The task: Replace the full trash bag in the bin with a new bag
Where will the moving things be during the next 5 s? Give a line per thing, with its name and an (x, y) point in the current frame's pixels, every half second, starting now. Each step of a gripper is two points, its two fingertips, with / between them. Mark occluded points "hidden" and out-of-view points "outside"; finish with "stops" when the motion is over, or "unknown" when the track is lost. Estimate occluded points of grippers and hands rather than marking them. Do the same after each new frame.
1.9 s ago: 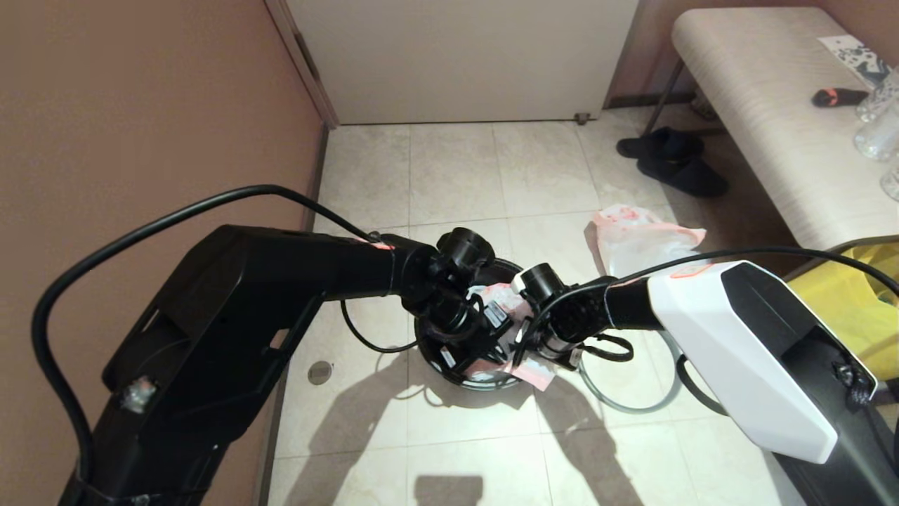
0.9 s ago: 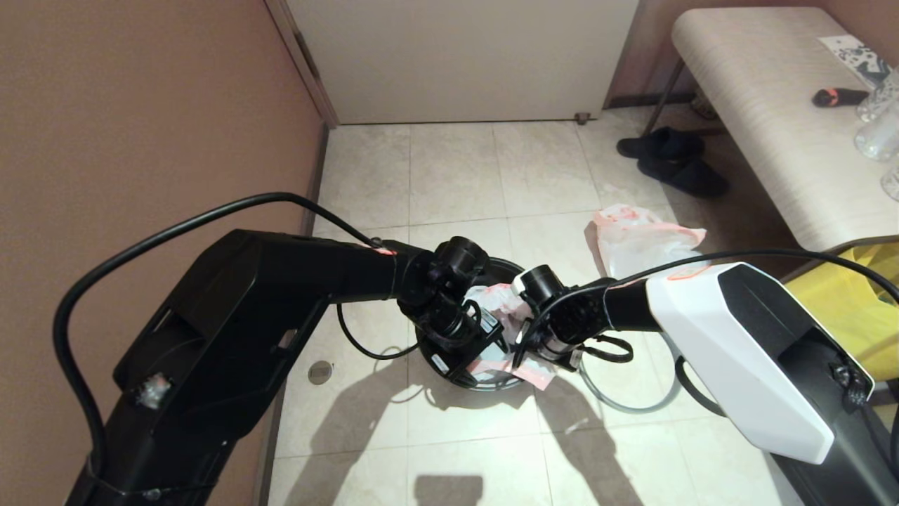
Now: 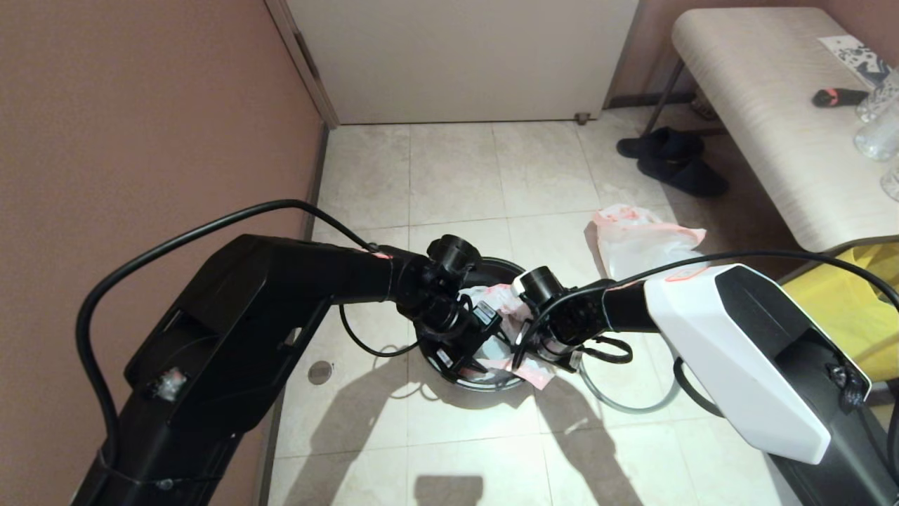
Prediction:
robot's left gripper: (484, 365)/(505, 341) (494, 356)/(495, 356) (486, 361)/(487, 360) (479, 370)/(484, 366) (476, 372)/(504, 344) (470, 371)/(503, 335) (487, 354)/(488, 353) (483, 361)/(484, 361) (479, 381)/(480, 380) (476, 368)/(482, 361) (467, 381)/(496, 352)

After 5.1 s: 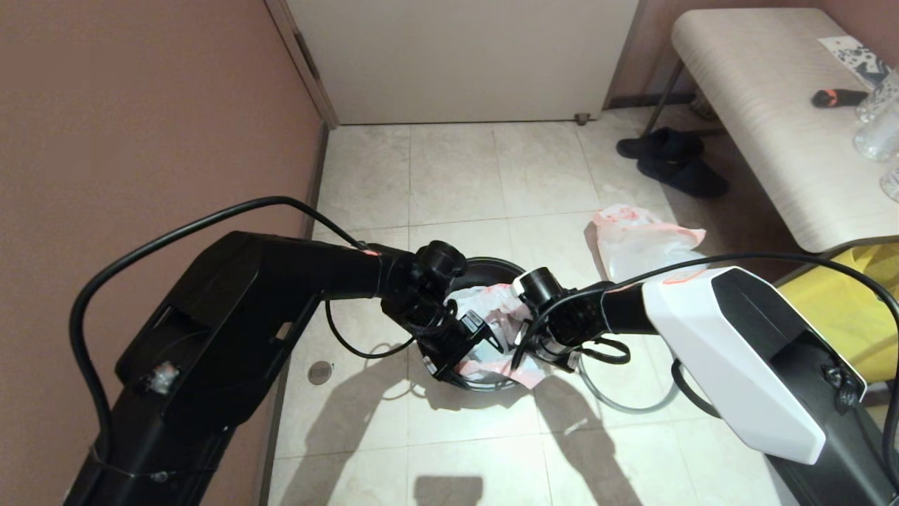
robot's left gripper: (466, 382)/(498, 349) (466, 368)/(500, 330) (464, 366)/(499, 324) (466, 374)/(501, 333) (482, 358)/(484, 355) (482, 357)/(483, 356) (476, 369)/(477, 368) (481, 375)/(481, 374) (488, 396)/(488, 396) (472, 406)/(473, 406) (457, 403)/(458, 403)

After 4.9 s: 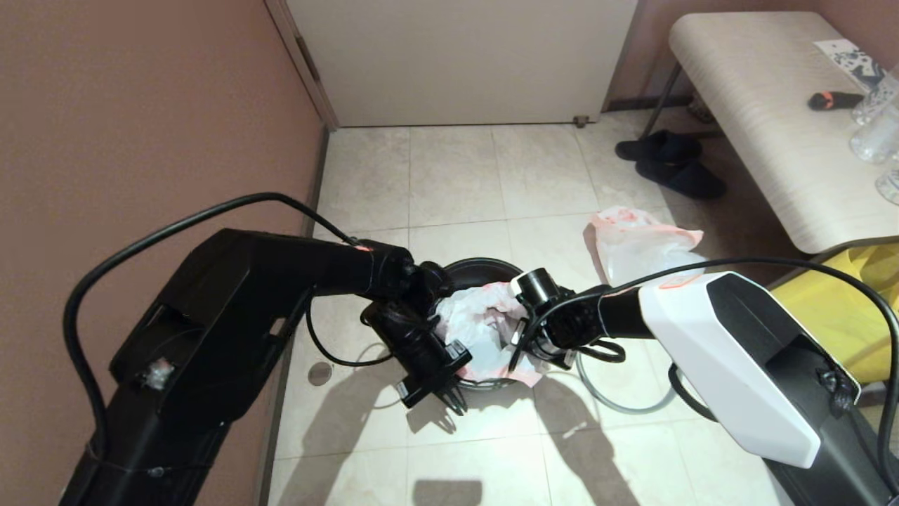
white trash bag with pink edge: (490, 333) (491, 332) (504, 330) (522, 321) (521, 336) (517, 366) (512, 365) (507, 362) (504, 359) stops
black round trash bin: (476, 323) (479, 323) (490, 323) (502, 318) (499, 337) (495, 369) (491, 371) (487, 371) (487, 366) stops
robot's left gripper: (460, 408)/(461, 407) (434, 365)/(435, 364) (428, 354)/(428, 354) (434, 353)/(435, 352) (427, 350)/(428, 349) (434, 333)/(434, 333) (433, 331)/(433, 330) (428, 325)/(428, 325) (409, 313)/(410, 312) (409, 317)/(410, 316) (411, 320)/(412, 319)
robot's right gripper: (546, 358)/(552, 361) (545, 353)/(551, 355) (567, 335)/(573, 336) (567, 305)/(574, 306) (564, 324)/(571, 324) (552, 347)/(567, 345) (538, 345)/(579, 346) (534, 332)/(578, 332) (541, 344)/(542, 344) (498, 348)/(499, 348) (461, 353)/(489, 345)

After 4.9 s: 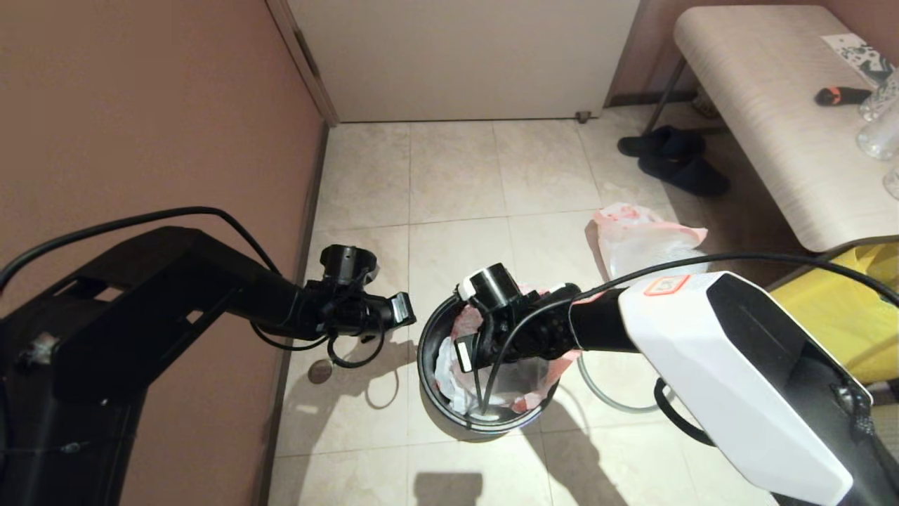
robot's left gripper: (411, 319)/(412, 319) (411, 321)/(412, 321) (412, 322)/(413, 322) (412, 325)/(412, 325) (411, 324)/(412, 324) (409, 322)/(410, 322) (401, 314)/(402, 314) (422, 359)/(423, 358) (444, 358)/(444, 358) stops
robot's right gripper: (464, 351)/(488, 344) (456, 356)/(491, 346) (477, 350)/(478, 350) (472, 334)/(473, 334) (473, 324)/(474, 324) (478, 322)/(479, 322) (478, 322)/(479, 321) (486, 317)/(487, 317) (481, 310)/(482, 309) (474, 306)/(475, 306) (478, 301)/(479, 301)

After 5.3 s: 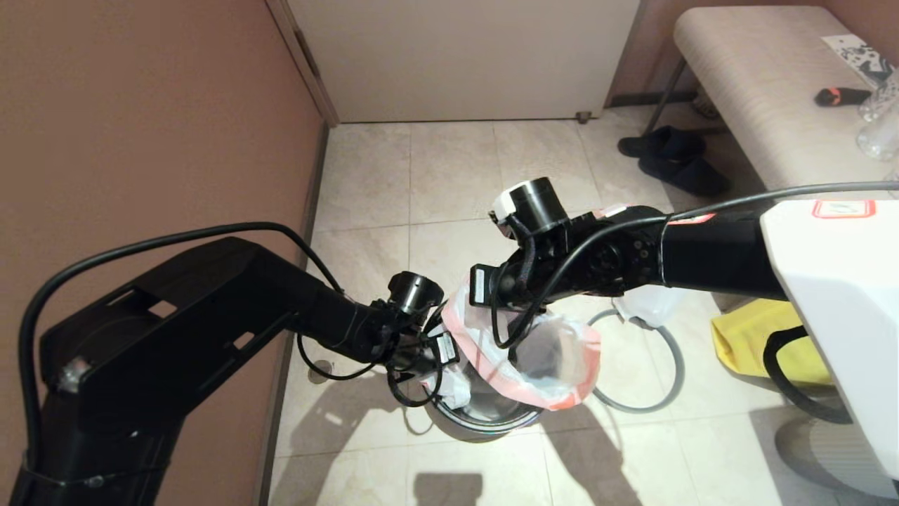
white trash bag with pink edge: (515, 350) (515, 350) (515, 351) (516, 351) (517, 356) (515, 367) (514, 374) (511, 365) stops
robot's left gripper: (442, 363)/(443, 363) (442, 368)/(443, 368) (440, 352)/(441, 352) (415, 320)/(415, 319) (405, 319)/(405, 318) stops
robot's right gripper: (480, 297)/(482, 297) (488, 285)/(489, 285) (491, 291)/(492, 291) (494, 307)/(495, 307) (473, 346)/(474, 346) (448, 386)/(449, 386) (432, 411)/(440, 410) (430, 408)/(480, 401) (502, 381)/(544, 379) (555, 357)/(556, 357) (572, 366)/(573, 366)

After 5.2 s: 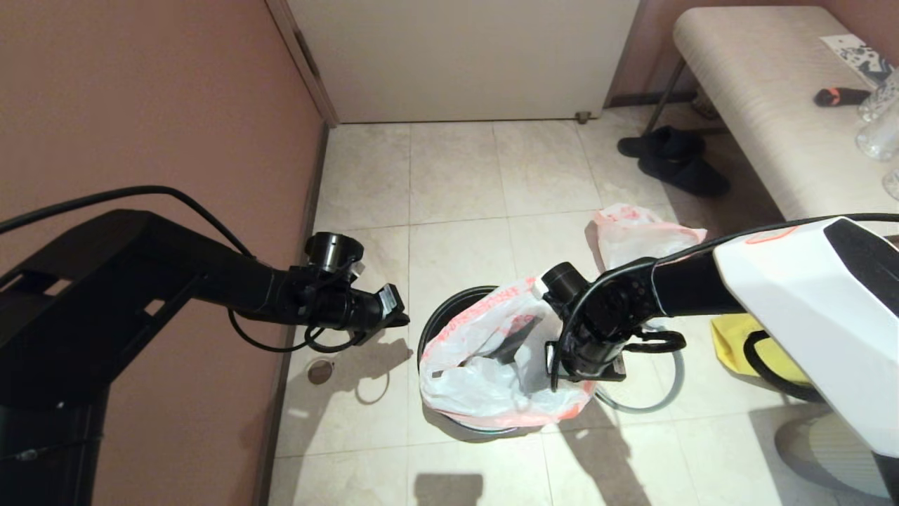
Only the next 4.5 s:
robot's right gripper: (573, 373)/(575, 373) (569, 388)/(570, 388) (569, 393)/(571, 393) (550, 409)/(552, 409) (519, 418)/(521, 417) (476, 419)/(508, 396) (471, 407)/(506, 369) (474, 406)/(493, 380) (478, 418)/(479, 417) (480, 457)/(481, 455)

